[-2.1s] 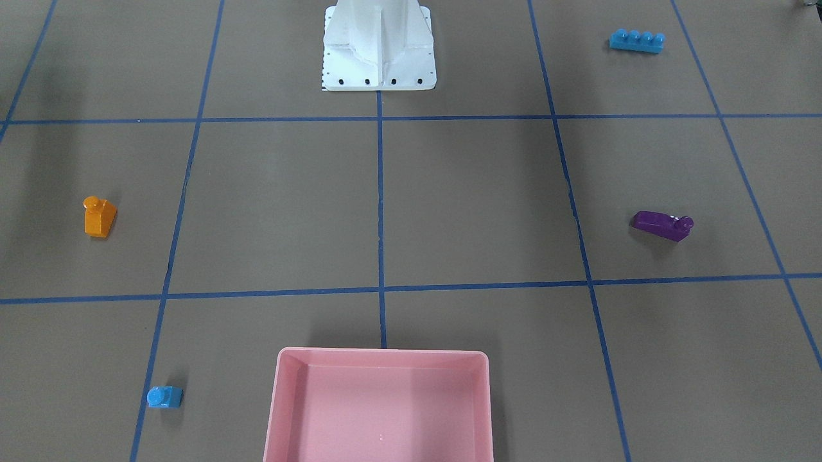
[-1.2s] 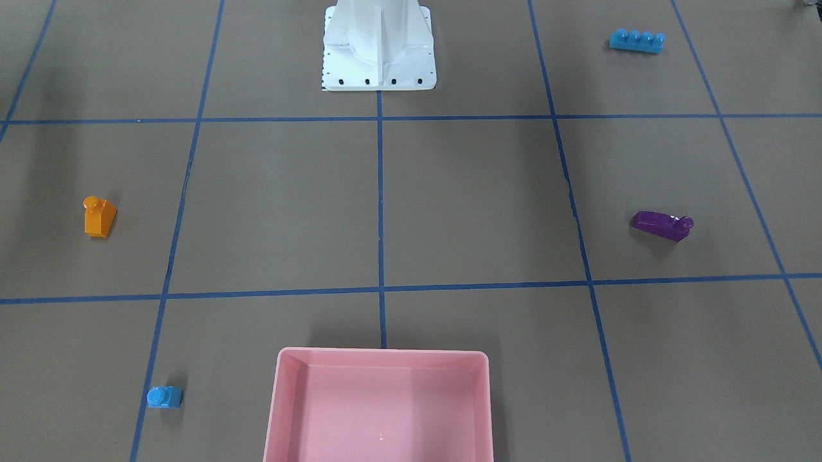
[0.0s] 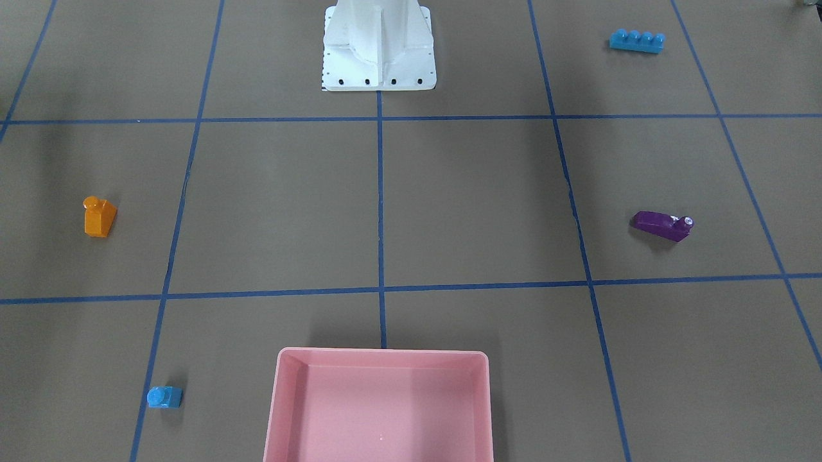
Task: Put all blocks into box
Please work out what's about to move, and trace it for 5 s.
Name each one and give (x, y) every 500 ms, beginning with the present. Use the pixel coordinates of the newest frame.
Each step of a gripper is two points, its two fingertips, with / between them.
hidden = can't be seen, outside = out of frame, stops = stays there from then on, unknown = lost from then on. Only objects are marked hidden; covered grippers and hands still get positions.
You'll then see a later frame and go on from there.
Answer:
orange block: (99, 217) (99, 217) (99, 217) (99, 217) (113, 224) (149, 243) (186, 261) (219, 300) (250, 351) (281, 402) (296, 424)
robot's right gripper: outside (37, 165)/outside (88, 197)/(38, 200) (116, 205)/(68, 207) (120, 219)/(92, 221) (124, 217)/(106, 219) (177, 241)/(158, 246) (273, 322)/(250, 324) (312, 404)/(287, 402) (309, 420)/(286, 417) (321, 418)/(279, 411)

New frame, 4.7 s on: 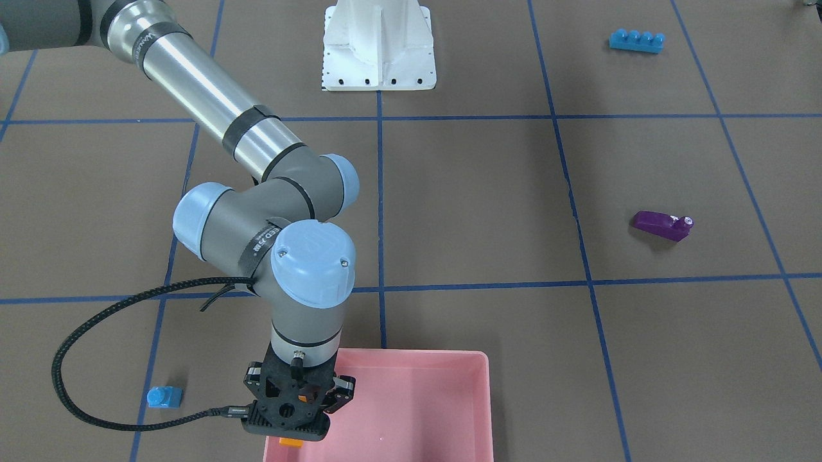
robot's left gripper: outside outside outside outside/(812, 111) (808, 162)/(763, 132) (757, 205)/(720, 174) (717, 240)/(685, 206) (693, 240)/(665, 205) (685, 237)/(664, 209) (684, 234)/(665, 210) (679, 225)/(668, 213)
robot's right gripper: (309, 420)/(286, 416) (335, 412)/(276, 403) (304, 358)/(233, 356) (125, 268)/(49, 275) outside outside outside stops

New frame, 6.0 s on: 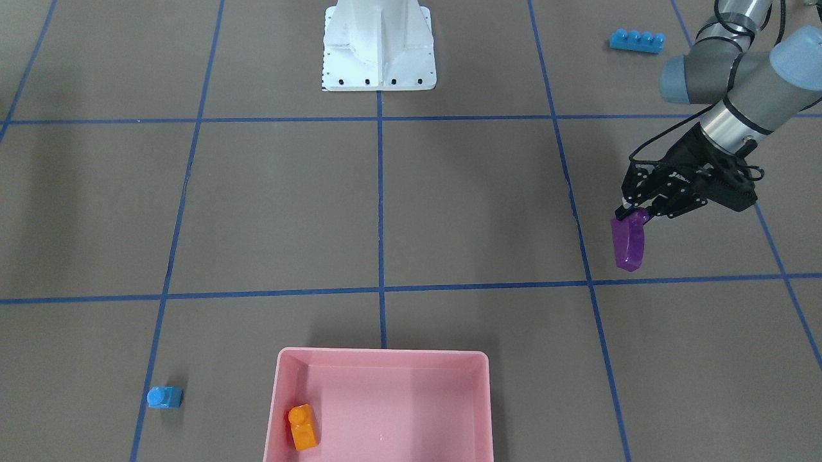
purple block: (629, 240) (538, 293) (455, 364) (438, 397) (436, 405) stops
robot's left gripper: (632, 226)/(616, 220) (541, 269)/(524, 266) (449, 343)/(429, 343) (443, 370)/(422, 372) (454, 367)/(405, 369) (505, 313)/(447, 305) (600, 249)/(542, 234) (636, 228)/(579, 212) stops
robot's right gripper: outside outside outside outside outside outside outside (84, 300)/(23, 309) (171, 370)/(115, 373) (193, 399)/(142, 400) (192, 397)/(145, 397)

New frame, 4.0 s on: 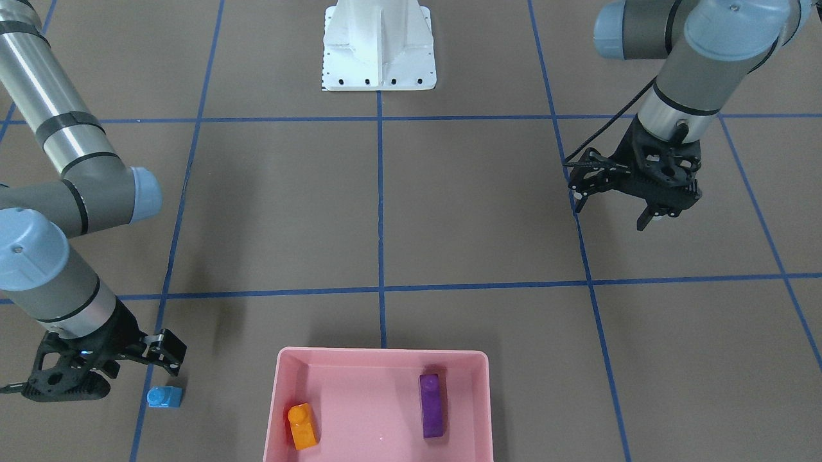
small blue block: (164, 398) (164, 398) (164, 398) (175, 407) (189, 419) (251, 404) (298, 388) (318, 379) (327, 375) stops
robot's left gripper: (637, 227)/(580, 210) (637, 227)/(580, 211) (636, 227)/(580, 211) (637, 227)/(580, 211) (640, 226)/(584, 210) (640, 225)/(584, 210) (641, 225)/(585, 210) (643, 225)/(586, 210) (666, 195)/(611, 181) (711, 137)/(655, 124) (673, 119)/(624, 103)
robot's right gripper: (173, 372)/(117, 374) (193, 399)/(142, 400) (192, 397)/(145, 397) (182, 399)/(162, 399) (199, 416)/(179, 414) (280, 410)/(258, 404) (310, 387)/(289, 382) (331, 375)/(275, 364) (281, 325)/(215, 319) (113, 244)/(42, 247) outside

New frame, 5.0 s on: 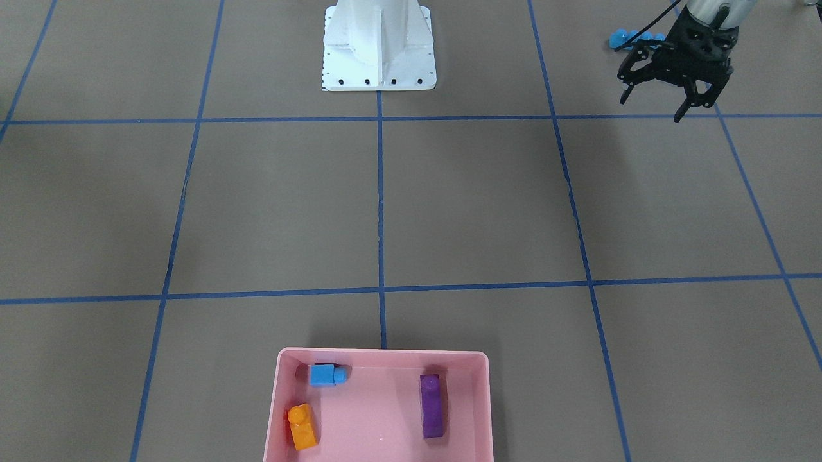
long blue four-stud block: (637, 41) (637, 41) (637, 41) (637, 41) (637, 41) (637, 41) (631, 40) (617, 36) (595, 35) (549, 46) (503, 57)
robot's left gripper: (674, 120)/(624, 103) (640, 97)/(601, 77) (649, 74)/(618, 51) (653, 53)/(626, 32) (646, 47)/(623, 26) (649, 48)/(627, 27) (645, 47)/(625, 28) (632, 42)/(624, 34) (607, 32)/(596, 25) (554, 43)/(541, 38) (504, 64)/(491, 57)

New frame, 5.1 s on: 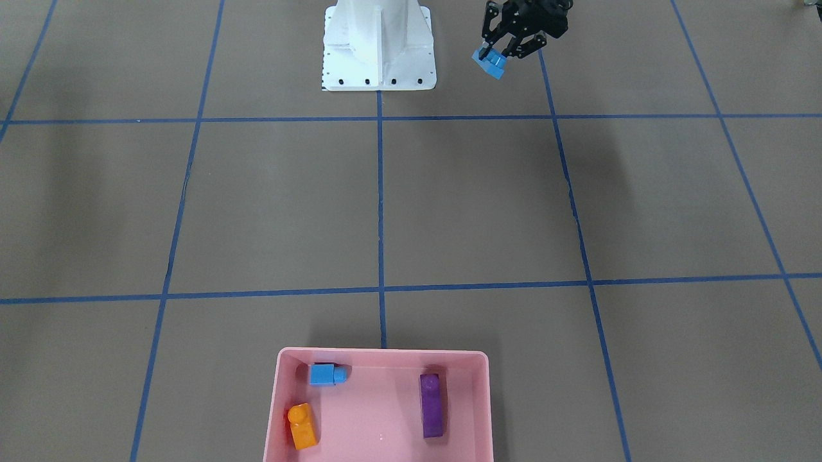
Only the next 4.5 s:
long blue four-stud block: (491, 60) (463, 103) (436, 146) (409, 189) (405, 261) (403, 334) (401, 407) (374, 428) (352, 440) (352, 440)
robot's left gripper: (493, 69)/(480, 62) (449, 97)/(435, 88) (427, 144)/(411, 135) (414, 193)/(396, 187) (373, 278)/(351, 274) (383, 360)/(357, 358) (413, 397)/(387, 398) (412, 385)/(359, 388) (406, 363)/(341, 362) (466, 294)/(406, 279)

